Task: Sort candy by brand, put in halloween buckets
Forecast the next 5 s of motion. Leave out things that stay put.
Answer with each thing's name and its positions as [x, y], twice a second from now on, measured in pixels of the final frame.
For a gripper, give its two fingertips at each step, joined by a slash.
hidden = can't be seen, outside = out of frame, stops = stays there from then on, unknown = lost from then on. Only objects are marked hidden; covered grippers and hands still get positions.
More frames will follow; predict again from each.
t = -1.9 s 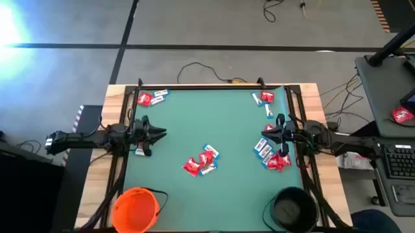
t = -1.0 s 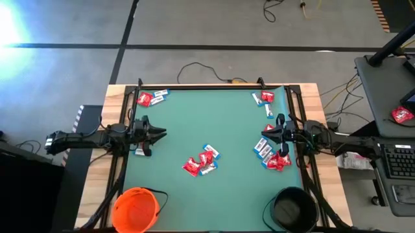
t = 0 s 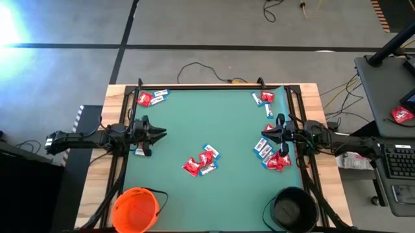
blue and white candy bar: [261, 145] [261, 145] [261, 145] [261, 145] [261, 144] [255, 143] [250, 142] hidden hidden [239, 140] [239, 140]
robot's right gripper: [260, 135]/[260, 135] [261, 132]/[261, 132] [260, 134]/[260, 134] [258, 145]/[262, 141] [252, 143]/[261, 140] [247, 143]/[256, 144] [245, 140]/[253, 140] [237, 137]/[243, 135] [236, 141]/[240, 138] stops

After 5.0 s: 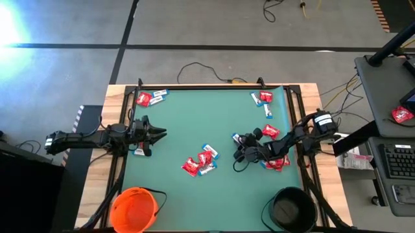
blue and white candy bar: [239, 140] [238, 140] [239, 144] [253, 170] [278, 204] hidden [282, 211] stops
robot's right gripper: [235, 141]/[239, 136] [235, 142]/[237, 139] [233, 144]/[235, 140] [245, 168]/[245, 163] [284, 222]/[285, 217] [295, 211]/[297, 206] [297, 214]/[304, 205] [275, 169]/[285, 164] [256, 149]/[266, 150] [257, 150]/[266, 152] [254, 148]/[262, 149]

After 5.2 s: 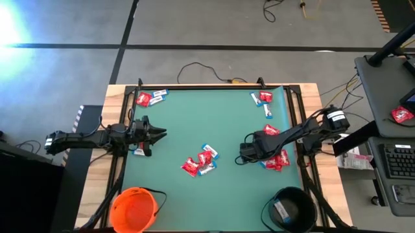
blue and white candy bar: hidden hidden hidden [238, 152] [240, 151] [242, 150] [243, 150] hidden hidden hidden [289, 209]
robot's right gripper: [251, 147]/[259, 147] [233, 147]/[239, 144] [230, 155]/[233, 149] [233, 156]/[235, 147] [234, 155]/[236, 149] [233, 153]/[234, 149] [240, 152]/[241, 148] [261, 193]/[261, 188] [290, 213]/[292, 208] [288, 212]/[294, 206] [269, 165]/[281, 160]

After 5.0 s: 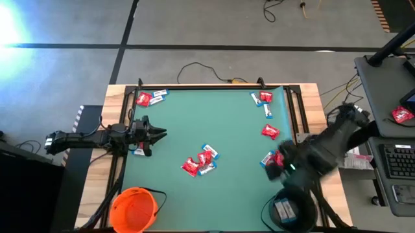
blue and white candy bar: [267, 159] [267, 159] [267, 160] [262, 162] hidden hidden hidden [248, 156] [246, 157] hidden hidden
robot's right gripper: [269, 165]/[281, 160] [255, 155]/[264, 156] [260, 155]/[269, 158] [259, 158]/[267, 160] [247, 154]/[255, 153] [239, 153]/[246, 149] [240, 152]/[247, 148] [240, 153]/[247, 149] [242, 158]/[249, 153] [228, 144]/[235, 140] [243, 157]/[248, 152]

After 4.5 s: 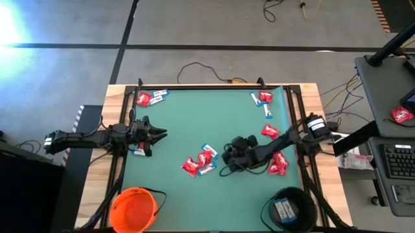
blue and white candy bar: hidden hidden hidden [227, 140] [226, 138] [226, 138] [226, 138] [226, 138] [237, 149] [253, 167] hidden
robot's right gripper: [228, 144]/[235, 139] [243, 157]/[248, 153] [244, 157]/[244, 157] [230, 140]/[230, 139] [226, 138]/[232, 131] [220, 138]/[226, 132] [223, 139]/[228, 135] [226, 141]/[229, 138] [226, 139]/[228, 136] [239, 159]/[240, 156] [284, 196]/[284, 192]

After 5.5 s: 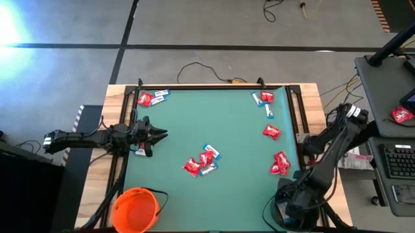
blue and white candy bar: [283, 212] hidden [280, 195] stops
black bucket: [294, 210] [293, 209] [290, 198] [290, 194] stops
robot's right gripper: [293, 204]/[294, 199] [287, 208]/[289, 202] [287, 202]/[291, 193] [274, 191]/[280, 183] [276, 165]/[285, 161] [267, 165]/[275, 162] [227, 150]/[232, 145] [214, 152]/[217, 145] [208, 150]/[211, 144] [210, 148]/[213, 142] [211, 150]/[214, 143]

